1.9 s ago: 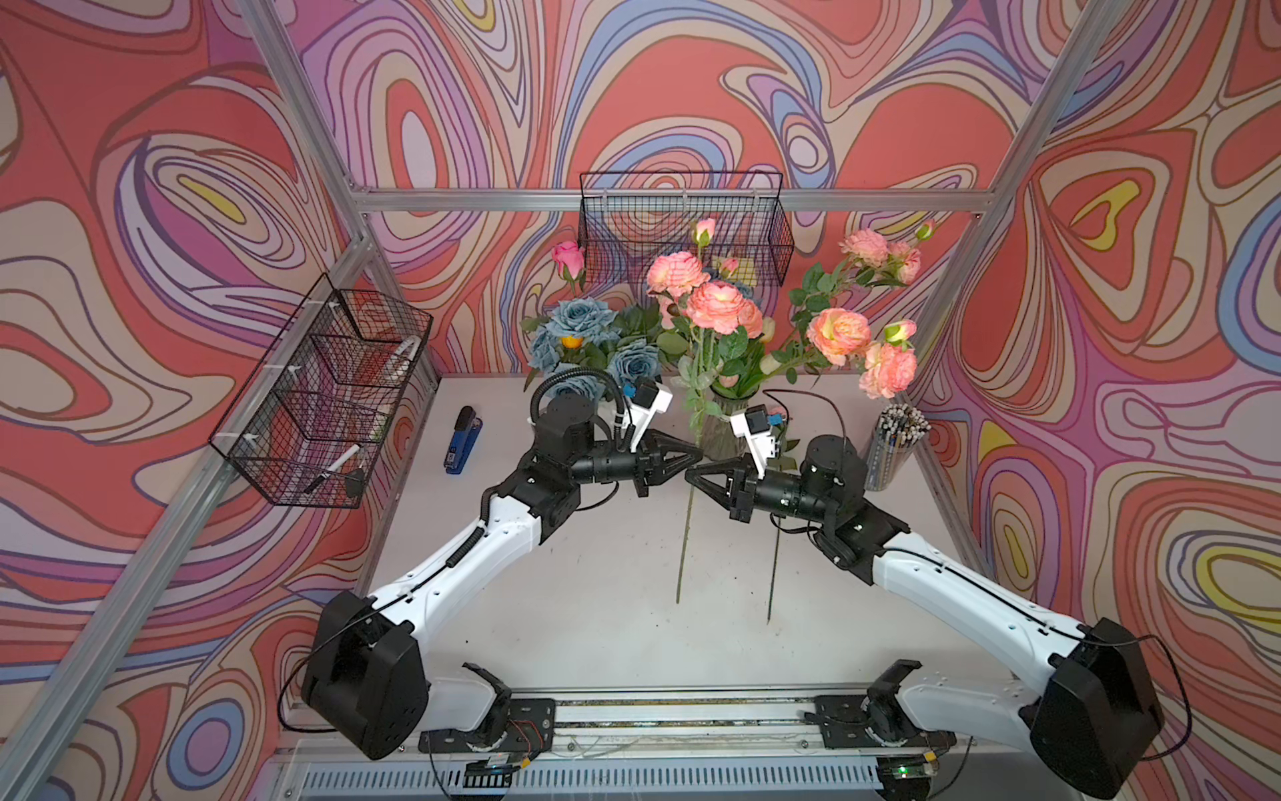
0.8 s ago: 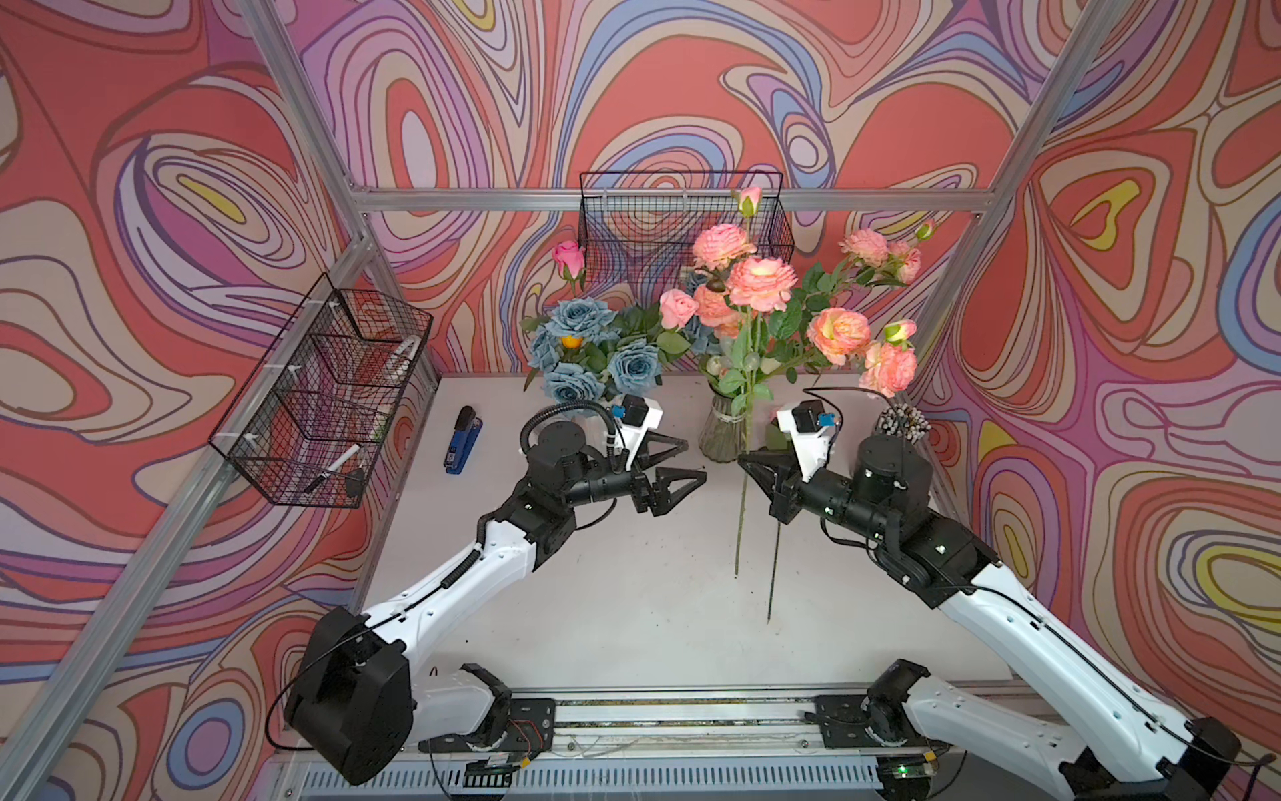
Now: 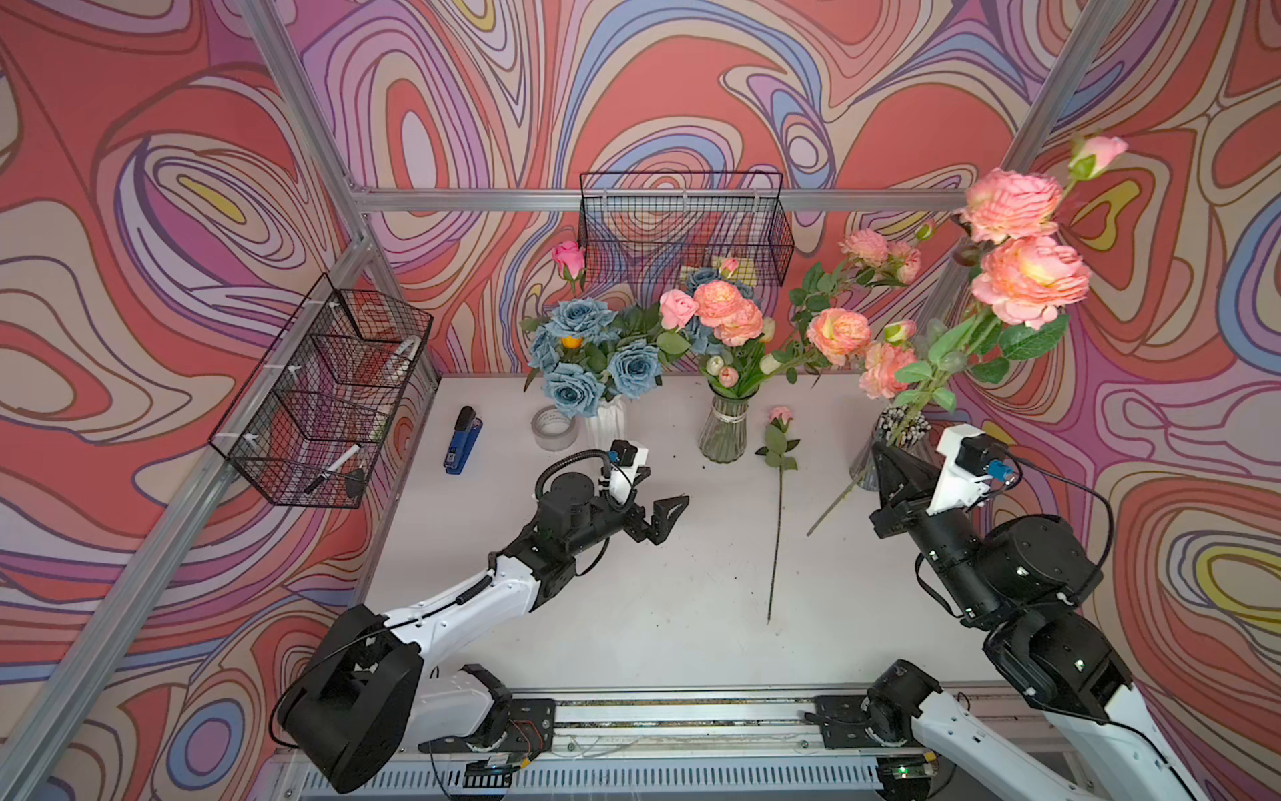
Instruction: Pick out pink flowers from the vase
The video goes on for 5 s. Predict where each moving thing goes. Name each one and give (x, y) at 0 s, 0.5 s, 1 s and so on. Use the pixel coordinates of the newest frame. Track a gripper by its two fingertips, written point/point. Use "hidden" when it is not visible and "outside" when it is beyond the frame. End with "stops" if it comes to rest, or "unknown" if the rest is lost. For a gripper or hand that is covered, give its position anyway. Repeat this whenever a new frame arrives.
pink peony stem with two blooms and a bud: (981, 310) (985, 348) (1035, 372) (962, 398) (881, 426) (807, 452) (791, 467) stops
robot's left gripper: (650, 471)/(688, 499) (612, 481)/(656, 501) (610, 479)/(654, 498) (615, 480)/(658, 500) (616, 480)/(659, 503) (618, 479)/(662, 503) (617, 462)/(662, 484) (641, 436)/(685, 464) (633, 408)/(679, 432) (611, 421)/(659, 438) (570, 427)/(621, 431)
robot's right gripper: (874, 444)/(877, 443) (914, 467)/(917, 467) (955, 482)/(959, 484) (905, 485)/(908, 486) (839, 494)/(842, 495) (788, 502)/(790, 503) (776, 511)/(777, 512) (775, 507)/(777, 507) (777, 508)/(779, 509) (780, 497)/(792, 502) (729, 487)/(751, 487)

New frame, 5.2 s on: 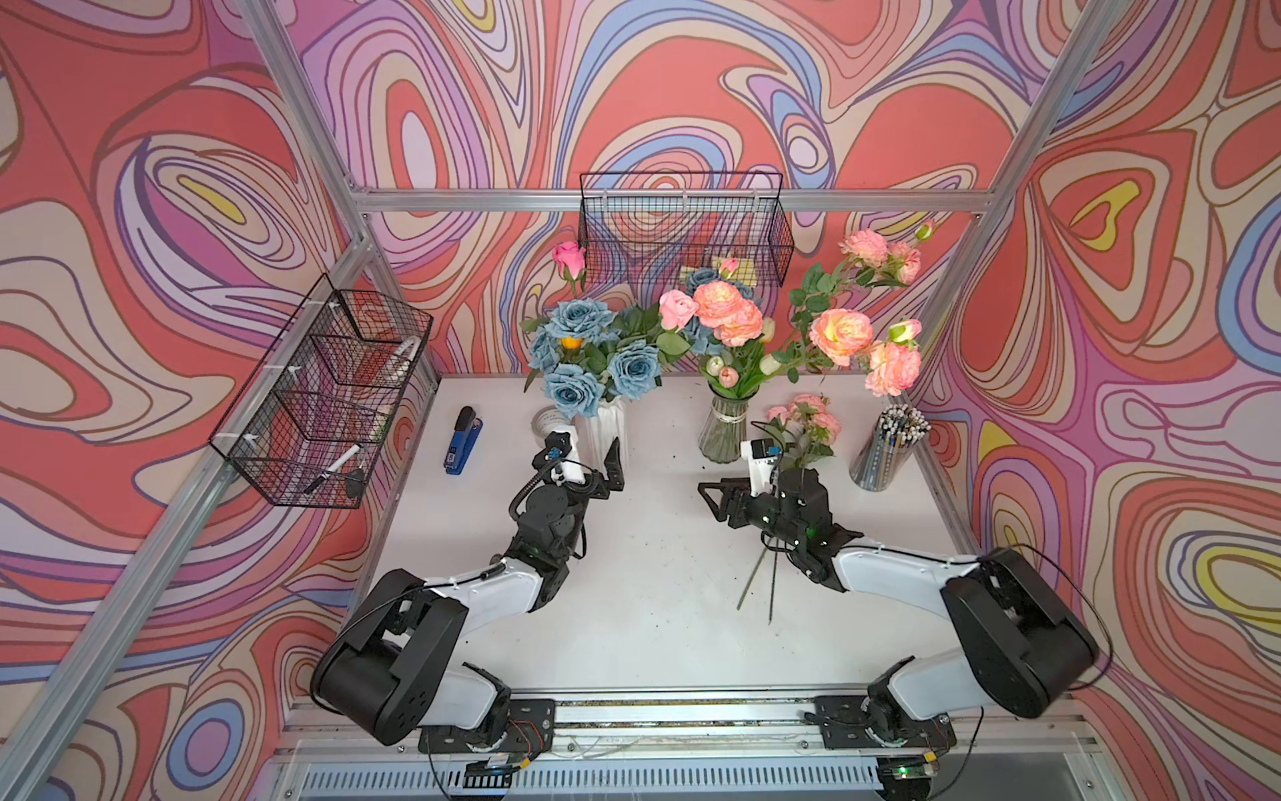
pale pink long-stemmed rose: (650, 360) (650, 360) (650, 360) (650, 360) (650, 360) (650, 354) (644, 347) (642, 331) (665, 302) (680, 269) (736, 217)
robot's left gripper: (565, 435)/(616, 438) (547, 443)/(596, 438) (562, 458)/(608, 457) (574, 461)/(617, 461) (575, 460)/(617, 461) (575, 460)/(617, 461) (576, 459)/(618, 460) (578, 460)/(619, 461) (582, 461)/(623, 462) (586, 461)/(625, 463) (600, 441)/(637, 446)
robot's right gripper: (700, 485)/(720, 481) (651, 441)/(667, 433) (633, 401)/(640, 396) (624, 384)/(630, 379) (621, 377)/(625, 373) (619, 373)/(620, 373) (617, 366)/(618, 365) (623, 348)/(625, 346) (646, 319)/(647, 318) (653, 291)/(654, 290) (698, 242)/(700, 241)

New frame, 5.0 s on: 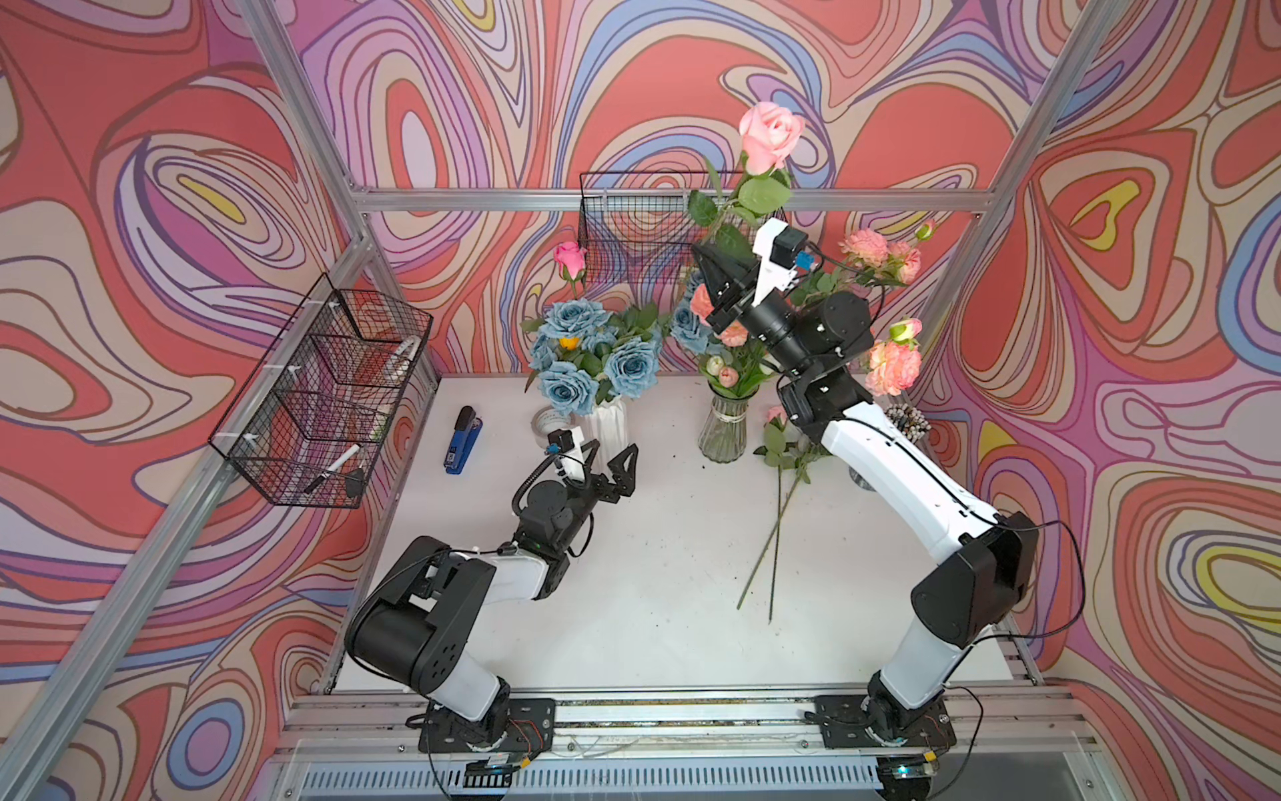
pale pink long-stemmed rose: (733, 220) (784, 174) (822, 161) (861, 195) (920, 257) (1001, 318) (1029, 387) (962, 409) (925, 443) (871, 447) (831, 455)
robot's left gripper: (599, 442)/(636, 446) (620, 437)/(658, 447) (642, 438)/(679, 461) (692, 431)/(725, 469) (774, 444)/(795, 485) (796, 459)/(815, 505) (801, 476)/(822, 520) (802, 479)/(824, 523) (790, 493)/(812, 536) stops
robot's right gripper: (695, 245)/(696, 244) (728, 217)/(729, 216) (752, 227)/(753, 226) (788, 269)/(790, 268) (837, 323)/(838, 322) (933, 373)/(935, 373) (970, 427)/(972, 428) (929, 442)/(932, 442) (902, 459)/(904, 460) (851, 457)/(853, 457) (818, 453)/(819, 454)

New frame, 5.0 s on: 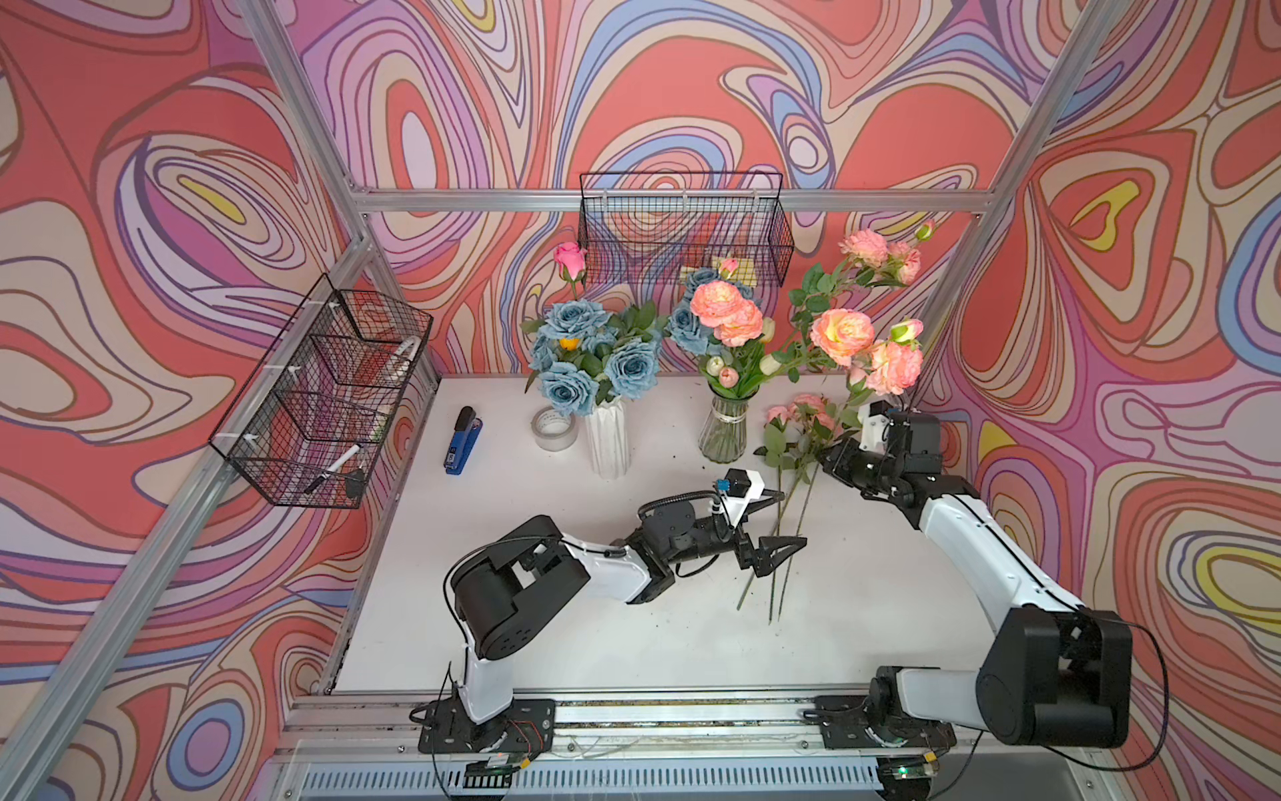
pale pink long-stemmed rose: (831, 455) (815, 463) (804, 476) stops
robot's left gripper: (785, 497)/(807, 541) (779, 501)/(802, 545) (762, 497)/(793, 538) (756, 497)/(788, 536) (752, 497)/(784, 534) (741, 486)/(777, 520) (735, 453)/(776, 482) (727, 435)/(769, 463) (704, 444)/(747, 468) (664, 470)/(708, 486) (612, 471)/(661, 475)
robot's right gripper: (818, 453)/(819, 454) (800, 450)/(801, 451) (795, 474)/(796, 475) (794, 477)/(798, 479) (802, 446)/(830, 460) (795, 448)/(830, 466) (780, 447)/(814, 458) (777, 453)/(806, 459) (749, 460)/(778, 457) (742, 416)/(770, 412) (737, 396)/(758, 393)

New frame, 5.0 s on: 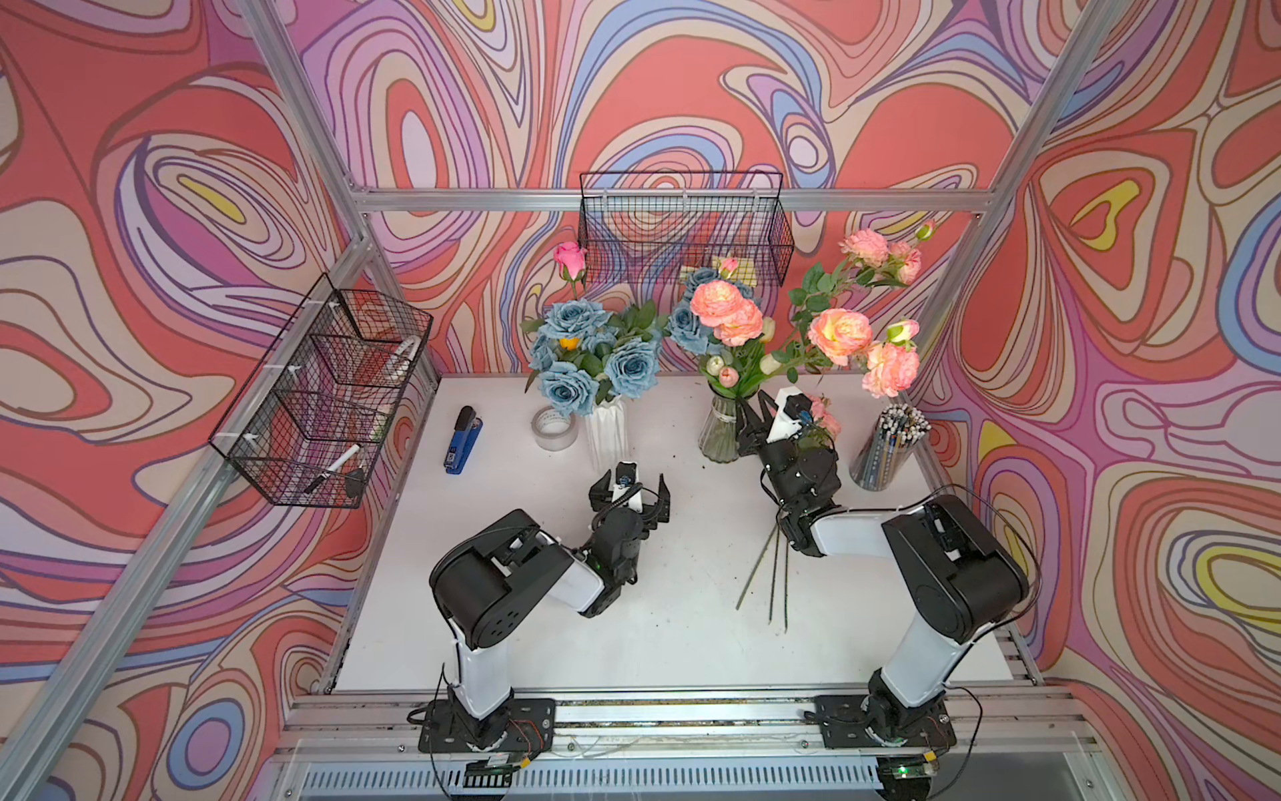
peach-pink peony stem with green bud: (835, 364) (831, 364) (831, 353) (845, 315) (908, 251) (965, 212) (934, 214) (903, 219) (867, 209) (837, 205) (821, 202)
robot's left gripper: (612, 471)/(661, 475) (585, 468)/(634, 466) (588, 466)/(637, 465) (600, 457)/(649, 460) (646, 445)/(690, 468) (705, 398)/(738, 442) (751, 398)/(767, 438) (760, 419)/(762, 425) (765, 423)/(766, 426) (774, 435)/(775, 437) (778, 432)/(779, 434)
robot's right gripper: (737, 396)/(758, 393) (737, 387)/(749, 385) (745, 381)/(748, 380) (754, 347)/(756, 347) (782, 306)/(784, 305) (802, 316)/(804, 315) (780, 358)/(782, 357) (766, 374)/(768, 373) (759, 383)/(769, 376) (745, 398)/(757, 390) (756, 375)/(756, 374)

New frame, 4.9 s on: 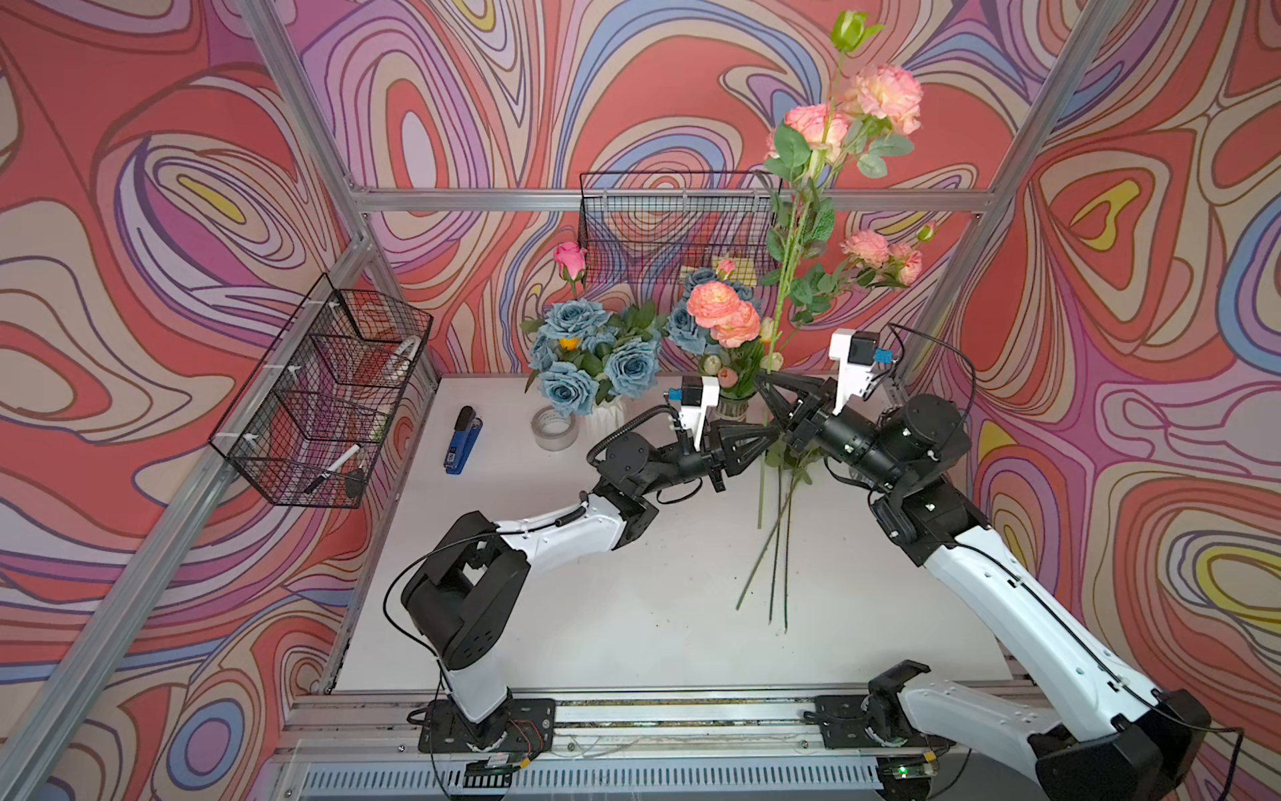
peach-pink peony stem with green bud: (823, 198) (816, 218) (839, 264) (882, 326) (886, 388) (862, 431) (822, 446) (792, 456) (786, 459) (780, 465) (774, 477)
robot's left gripper: (778, 431)/(779, 433) (772, 433)/(779, 450) (736, 447)/(762, 482) (699, 471)/(736, 500) (682, 482)/(721, 508) (679, 485)/(717, 512) (676, 492)/(714, 519) (677, 491)/(715, 519) (687, 480)/(724, 508) (695, 473)/(733, 500) (701, 479)/(740, 503)
robot's right gripper: (754, 376)/(757, 374) (754, 379)/(755, 378) (785, 390)/(786, 390) (832, 438)/(834, 438) (842, 477)/(844, 478) (825, 491)/(827, 492) (787, 492)/(789, 493) (768, 494)/(769, 495) (765, 499)/(766, 500) (759, 498)/(765, 500) (757, 485)/(770, 490)

